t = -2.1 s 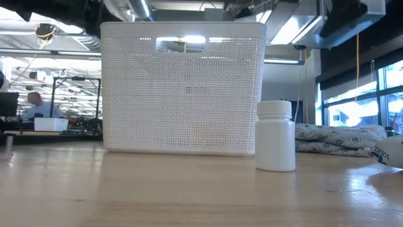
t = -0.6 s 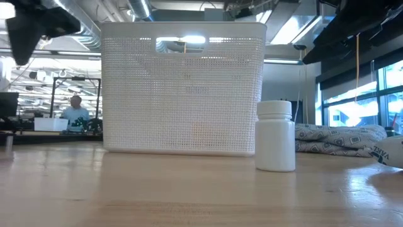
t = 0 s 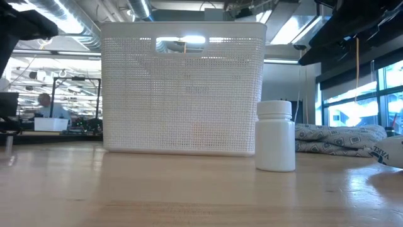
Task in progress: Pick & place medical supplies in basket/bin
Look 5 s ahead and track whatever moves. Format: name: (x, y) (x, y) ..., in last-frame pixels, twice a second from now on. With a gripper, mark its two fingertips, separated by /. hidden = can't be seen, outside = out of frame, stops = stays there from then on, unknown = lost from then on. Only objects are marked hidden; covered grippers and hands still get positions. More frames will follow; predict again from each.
robot's left gripper: outside outside outside outside outside outside outside (173, 24)/(173, 19) (179, 90)/(180, 87) (175, 122)/(176, 122) (176, 126)/(177, 125)
robot's right gripper: (310, 43)/(300, 62) (307, 37)/(297, 57) (305, 33)/(296, 55) (304, 32)/(295, 54) (302, 26)/(293, 50) (301, 23)/(292, 47) (300, 19)/(290, 44) (301, 21)/(290, 44) (305, 28)/(294, 50) stops

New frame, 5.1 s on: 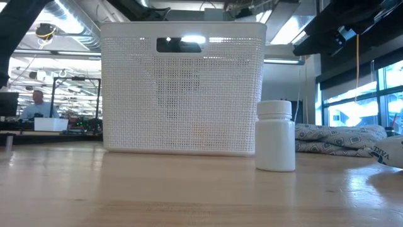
white pill bottle: (275, 137) (275, 137) (275, 137) (275, 137) (275, 137) (289, 142) (302, 154) (291, 153) (298, 153) (305, 154) (305, 154)
robot's left gripper: (176, 126)/(177, 125) (181, 108)/(182, 106) (188, 53)/(189, 48) (168, 31)/(169, 25) (156, 45)/(156, 40) (156, 45)/(156, 40) (156, 45)/(156, 40) (154, 48)/(154, 43) (147, 56)/(146, 51) stops
robot's right gripper: (305, 29)/(294, 51) (305, 29)/(295, 52) (312, 20)/(301, 51) outside/(291, 26) (270, 68)/(259, 86) (275, 102)/(264, 111) (285, 108)/(289, 123) (252, 102)/(292, 128) (246, 97)/(296, 121) (269, 97)/(327, 114) (258, 121)/(314, 137)

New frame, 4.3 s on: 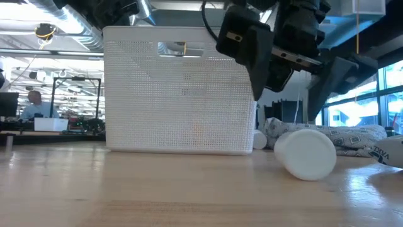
white pill bottle: (305, 154) (305, 154) (304, 154) (311, 154) (318, 151) (292, 125) (248, 38) hidden (157, 28) hidden hidden
robot's left gripper: (147, 56)/(145, 51) (146, 56)/(145, 52) (146, 56)/(145, 52) (147, 56)/(145, 52) (147, 56)/(145, 52) (147, 56)/(145, 52) (148, 52)/(147, 48) (143, 18)/(142, 12) (143, 22)/(142, 16) (142, 25)/(141, 19) (142, 26)/(140, 21)
robot's right gripper: (256, 97)/(311, 117) (264, 109)/(319, 124) (264, 138)/(323, 153) (264, 148)/(316, 161) (273, 156)/(311, 166) (268, 147)/(294, 161) (217, 6)/(223, 43) outside (153, 3)/(156, 11) (139, 65)/(143, 70) (133, 87)/(138, 91)

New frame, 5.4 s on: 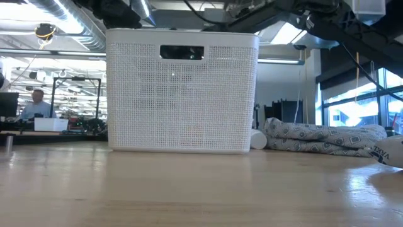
white woven plastic basket: (181, 90) (180, 90) (180, 90) (180, 90) (180, 90) (180, 90) (180, 90) (201, 84) (227, 76) stops
robot's left gripper: (141, 26)/(140, 21) (142, 26)/(140, 21) (142, 26)/(140, 20) (142, 26)/(140, 20) (142, 26)/(140, 20) (142, 26)/(140, 21) (141, 27)/(139, 22) (141, 28)/(139, 22) (140, 28)/(139, 23) (144, 20)/(143, 14) (144, 18)/(142, 13)
robot's right gripper: (130, 109)/(135, 112) (130, 118)/(136, 121) (131, 119)/(139, 123) (131, 119)/(142, 125) (135, 111)/(148, 116) (152, 67)/(162, 76) (204, 29)/(211, 46) (277, 29)/(278, 48) (261, 23)/(264, 37) outside outside

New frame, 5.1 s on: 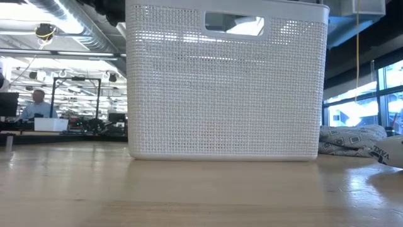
white woven plastic basket: (225, 78) (217, 80) (208, 88) (202, 92) (198, 94) stops
robot's left gripper: (144, 19)/(142, 13) (142, 24)/(139, 19) (141, 24)/(139, 19) (141, 26)/(139, 21) (141, 27)/(139, 22) (139, 26)/(138, 21) (139, 27)/(137, 21) (139, 24)/(136, 18) stops
robot's right gripper: outside outside/(234, 17) (210, 26)/(216, 37) (201, 40)/(208, 47) outside/(202, 3) outside outside outside outside outside (385, 42)/outside

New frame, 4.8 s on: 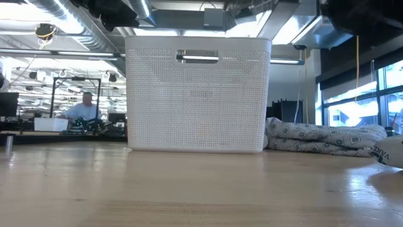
red and blue packet: hidden (216, 10) (208, 30) hidden hidden hidden hidden hidden hidden hidden hidden
robot's left gripper: (139, 25)/(137, 18) (139, 25)/(137, 18) (140, 22)/(138, 15) (140, 23)/(138, 16) (140, 24)/(138, 17) (140, 24)/(138, 17) (137, 28)/(135, 22) (138, 27)/(136, 21) (139, 14)/(134, 8) outside outside
robot's right gripper: outside outside outside (213, 57)/(217, 61) (219, 90)/(222, 92) (218, 111)/(220, 112) (216, 112)/(219, 113) (221, 106)/(225, 107) (214, 51)/(219, 56) outside outside

